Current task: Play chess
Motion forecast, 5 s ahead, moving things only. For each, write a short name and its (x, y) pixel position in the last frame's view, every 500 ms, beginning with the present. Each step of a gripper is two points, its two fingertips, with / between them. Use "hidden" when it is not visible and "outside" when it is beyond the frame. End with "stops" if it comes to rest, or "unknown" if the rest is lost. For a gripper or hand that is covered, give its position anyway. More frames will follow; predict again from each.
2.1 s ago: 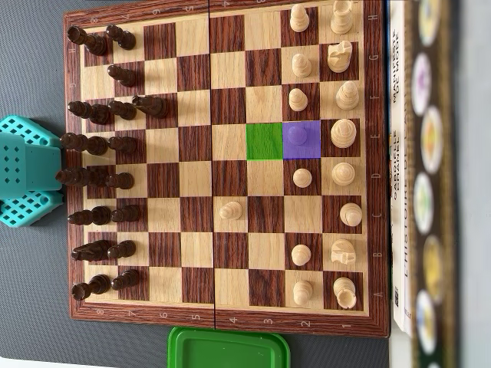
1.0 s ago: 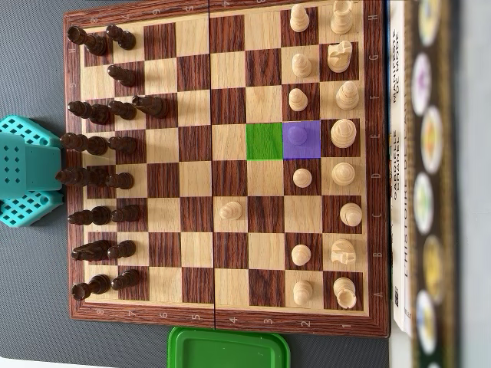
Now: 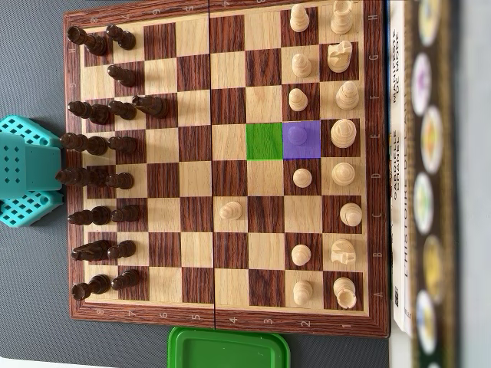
gripper: outside outside outside outside outside outside outside (97, 73)/(99, 101) (141, 93)/(145, 113) (172, 98)/(176, 117) (248, 107)/(252, 126)

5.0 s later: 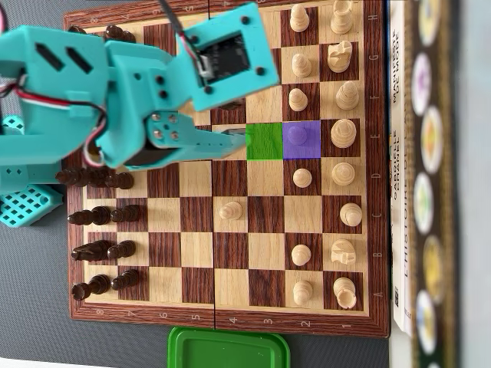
gripper: (248, 107)/(252, 126) (269, 122)/(272, 140) (270, 124)/(272, 142) (275, 119)/(278, 137) (288, 116)/(291, 134) (293, 119)/(296, 136) (299, 120)/(302, 138) (306, 120)/(309, 137) (307, 123)/(309, 140) (306, 124)/(307, 131) (305, 124)/(306, 129)

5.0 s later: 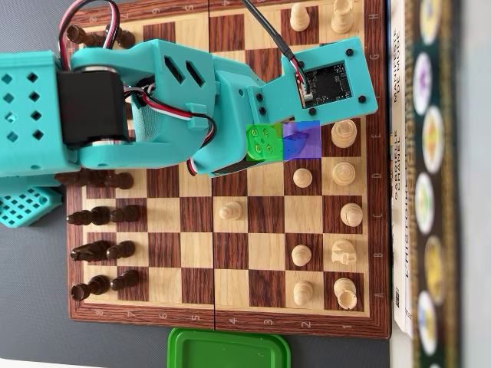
white pawn: (298, 133) (296, 138) (270, 143) (252, 140) (250, 139) (253, 143) (256, 142) (258, 140) (260, 138) hidden (260, 138)
gripper: (305, 124)/(306, 129) (303, 130)/(304, 135) (277, 133)/(278, 138) (262, 131)/(263, 136) (263, 124)/(263, 129) (266, 126)/(267, 131) (268, 130)/(268, 137) (268, 125)/(268, 139) (274, 120)/(275, 140) (282, 123)/(282, 145) (247, 134)/(247, 158)

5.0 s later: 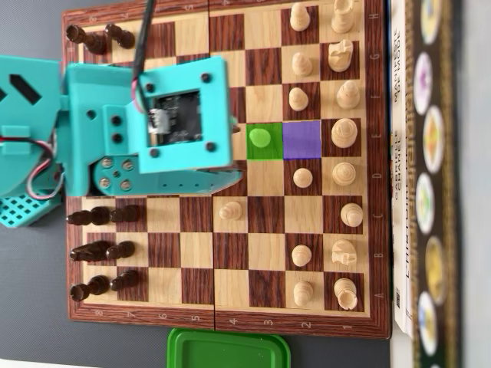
gripper: (247, 134)/(247, 158) (204, 136)/(205, 161) (180, 146)/(180, 172) (188, 142)/(189, 170) outside outside outside outside outside stops

